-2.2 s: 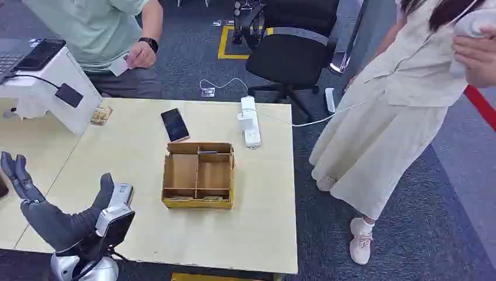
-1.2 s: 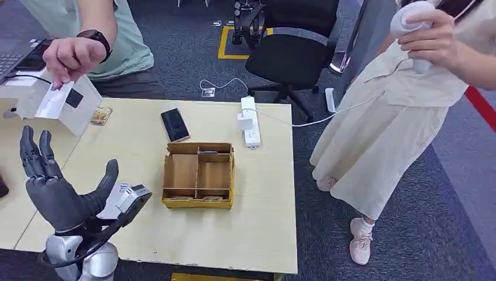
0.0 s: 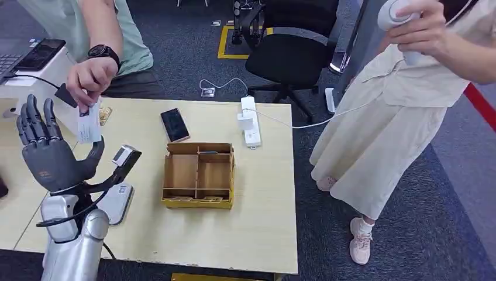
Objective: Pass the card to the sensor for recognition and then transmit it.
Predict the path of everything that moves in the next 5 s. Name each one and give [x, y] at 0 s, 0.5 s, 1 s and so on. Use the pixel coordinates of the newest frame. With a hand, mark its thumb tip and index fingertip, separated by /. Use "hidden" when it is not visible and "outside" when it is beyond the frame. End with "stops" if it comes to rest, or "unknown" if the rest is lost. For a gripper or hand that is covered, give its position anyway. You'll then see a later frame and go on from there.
white ID card: [89, 123] [86, 125] [82, 127] [80, 128] [72, 134] [84, 141] [92, 148] [89, 163] [93, 187] [99, 208] [105, 207]
white VR controller: [403, 24] [403, 25] [404, 25] [407, 24] [417, 29] [428, 45] [419, 77] [420, 116] [406, 120] [386, 113] [363, 94]
robot hand: [99, 138]/[49, 100] [93, 134]/[62, 110] [86, 129]/[75, 120] [85, 128]/[80, 124] [74, 131]/[69, 126] [76, 138]/[72, 133] [82, 146]/[77, 140] [82, 161]/[76, 157] [86, 184]/[80, 181] [91, 205]/[86, 202] [99, 204]/[91, 201]
human hand on the left: [89, 103]/[84, 111] [90, 106]/[84, 114] [91, 109]/[85, 117] [89, 100]/[89, 107] [105, 103]/[109, 109] [117, 110]/[121, 116] stops
human hand on the right: [411, 2]/[396, 13] [412, 2]/[396, 15] [414, 2]/[397, 17] [417, 2]/[400, 16] [426, 6]/[403, 27] [428, 26]/[407, 52] [415, 63]/[400, 86] [415, 103]/[403, 124] [400, 109]/[391, 128] [381, 102]/[373, 121] [358, 83]/[350, 102]

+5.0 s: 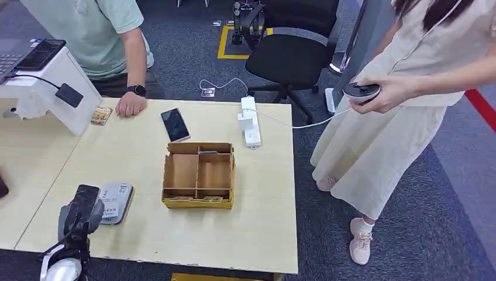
white ID card: [105, 207] [111, 193] [108, 186] [103, 193] [102, 201] [102, 202] [99, 192] [82, 162] [73, 137] [85, 126] [92, 118]
white VR controller: [363, 94] [343, 95] [344, 113] [347, 123] [339, 123] [343, 97] [380, 36] [374, 10] [336, 10] [331, 4] [338, 3]
robot hand: [99, 204]/[91, 201] [107, 190]/[98, 188] [105, 184]/[93, 179] [97, 189]/[87, 182] [95, 196]/[87, 189] [95, 196]/[87, 189] [91, 185]/[85, 178] [76, 156]/[71, 149] [70, 132]/[64, 124] [82, 120]/[76, 112] [90, 112]/[83, 105]
human hand on the left: [117, 110]/[121, 116] [117, 110]/[121, 116] [117, 110]/[121, 116] [117, 110]/[121, 116] [117, 110]/[121, 116] [117, 110]/[121, 116] [110, 110]/[116, 116] [95, 105]/[105, 110] [85, 106]/[101, 110] [88, 114]/[102, 120] [98, 112]/[108, 117]
human hand on the right: [358, 83]/[350, 102] [339, 84]/[333, 103] [339, 102]/[336, 123] [343, 113]/[341, 134] [335, 112]/[335, 135] [339, 86]/[334, 109] [378, 24]/[361, 43] [374, 1]/[354, 16] [335, 0]/[315, 14] [326, 0]/[308, 2] [335, 0]/[317, 1]

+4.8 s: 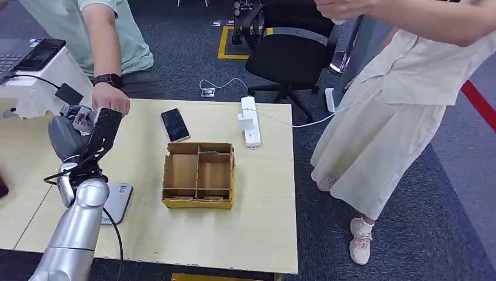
white ID card: [91, 122] [103, 115] [122, 114] [125, 119] stops
white VR controller: [336, 2] [345, 5] [366, 16] [401, 45] [428, 70] [423, 75] [415, 80] [407, 79] [394, 72] [391, 65] [388, 57]
robot hand: [88, 116]/[81, 109] [94, 109]/[73, 95] [96, 114]/[47, 87] [84, 142]/[27, 109] [75, 167]/[15, 130] [80, 184]/[30, 145] [88, 198]/[49, 158] [109, 205]/[76, 164] [139, 216]/[120, 174] [150, 219]/[144, 178] [161, 222]/[167, 182]
human hand on the left: [95, 116]/[105, 120] [108, 109]/[117, 115] [124, 110]/[130, 117] [125, 114]/[131, 120] [126, 117]/[132, 124] stops
human hand on the right: [332, 0]/[315, 1] [342, 0]/[324, 2] [363, 7]/[345, 11] [403, 31]/[383, 44] [433, 53]/[412, 71] [427, 60]/[406, 77] [419, 66]/[399, 82] [408, 64]/[389, 78] [392, 57]/[375, 68] [389, 49]/[372, 60] [386, 41]/[370, 52]

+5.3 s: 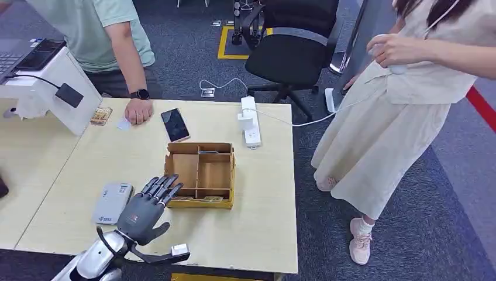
white VR controller: [387, 53] [379, 54] [373, 54] [369, 50] [367, 48] [368, 45] [370, 40] [377, 44] [386, 50] [389, 49] [380, 37]
robot hand: [168, 224]/[181, 185] [172, 226]/[185, 184] [177, 226]/[188, 184] [182, 222]/[192, 186] [187, 209]/[192, 194] [190, 202]/[193, 198] [192, 212]/[201, 187] [191, 215]/[203, 177] [188, 220]/[200, 182] [187, 231]/[197, 190] [195, 223]/[207, 182]
human hand on the right: [384, 36]/[368, 47] [377, 38]/[361, 50] [370, 38]/[355, 50] [367, 33]/[352, 44] [366, 32]/[351, 43] [366, 29]/[352, 40] [368, 24]/[353, 35] [375, 27]/[359, 38] [384, 33]/[368, 44] [387, 33]/[371, 44] [379, 23]/[364, 32]

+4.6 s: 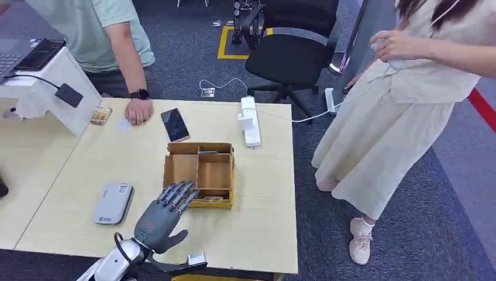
white VR controller: [388, 47] [377, 35] [373, 40] [370, 44] [368, 40] [367, 35] [367, 32] [369, 34] [370, 29] [370, 25] [363, 30]
robot hand: [187, 232]/[198, 191] [197, 220]/[209, 180] [203, 214]/[216, 175] [207, 213]/[220, 174] [214, 223]/[229, 183] [218, 225]/[235, 189] [220, 213]/[231, 188] [222, 203]/[227, 195] [229, 206]/[233, 200] [229, 209]/[242, 183] [236, 217]/[239, 171]
human hand on the right: [386, 32]/[370, 42] [377, 20]/[363, 30] [371, 26]/[357, 36] [368, 31]/[354, 43] [366, 26]/[353, 35] [365, 20]/[353, 29] [365, 16]/[353, 26] [367, 19]/[355, 29] [368, 13]/[356, 23] [368, 7]/[356, 16] [363, 12]/[350, 20]

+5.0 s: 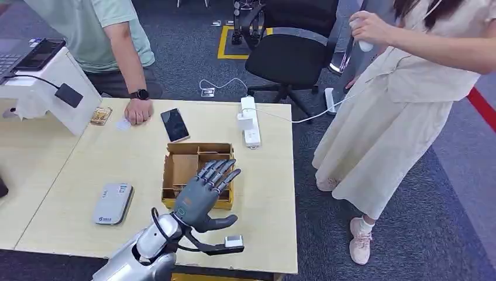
white VR controller: [363, 30] [358, 33] [353, 36] [347, 37] [346, 31] [349, 25] [352, 36] [358, 39] [357, 26] [354, 21] [351, 15]
small gold card: hidden hidden hidden hidden hidden [211, 200] [206, 192] stops
robot hand: [236, 217]/[239, 171] [233, 217]/[238, 172] [229, 216]/[237, 174] [226, 216]/[236, 175] [225, 214]/[236, 172] [220, 203]/[230, 161] [214, 196]/[224, 156] [204, 201]/[218, 164] [196, 200]/[209, 164] [197, 187]/[210, 151] [199, 175]/[211, 138]
human hand on the right: [363, 12]/[350, 20] [357, 16]/[344, 24] [351, 19]/[338, 29] [346, 21]/[332, 30] [344, 14]/[331, 24] [347, 5]/[335, 16] [352, 18]/[338, 27] [357, 20]/[343, 29] [356, 7]/[341, 16] [353, 4]/[339, 12] [349, 1]/[337, 7]

